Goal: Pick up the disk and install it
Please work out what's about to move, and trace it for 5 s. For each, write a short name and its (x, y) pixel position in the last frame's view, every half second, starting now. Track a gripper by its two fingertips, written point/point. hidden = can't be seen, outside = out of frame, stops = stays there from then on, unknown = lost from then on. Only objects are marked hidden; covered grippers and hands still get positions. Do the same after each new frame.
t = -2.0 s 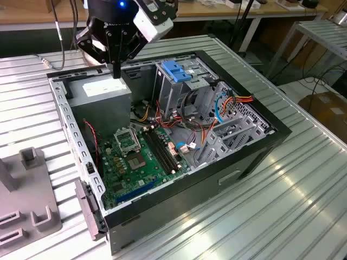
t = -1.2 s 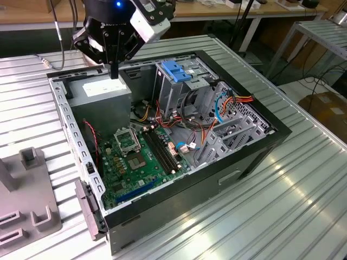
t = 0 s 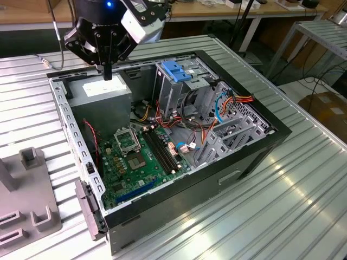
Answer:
gripper: (108, 79)/(108, 79) (105, 80)/(105, 80) (101, 81)/(101, 81) (99, 81)/(99, 81) (96, 82)/(96, 82) (93, 83)/(93, 83) (90, 83)/(90, 83) (87, 84)/(87, 84) (85, 84)/(85, 84) (82, 85)/(82, 85) (79, 85)/(79, 85)

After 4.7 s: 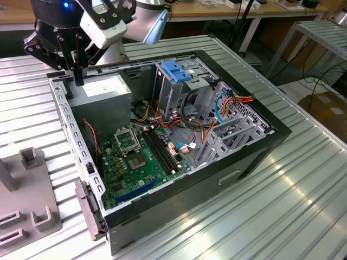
gripper: (81, 85)/(81, 85) (78, 86)/(78, 86) (74, 86)/(74, 86) (71, 87)/(71, 87) (66, 88)/(66, 88) (62, 89)/(62, 89) (56, 90)/(56, 90) (49, 90)/(49, 90) (42, 91)/(42, 91) (34, 92)/(34, 92) (24, 93)/(24, 93)

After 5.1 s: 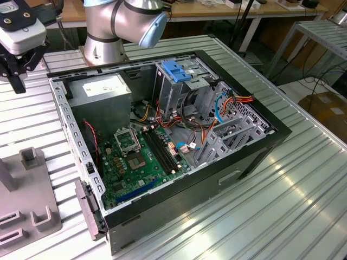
gripper: (23, 93)/(23, 93) (15, 94)/(15, 94) (7, 95)/(7, 96) outside outside outside outside outside outside outside outside

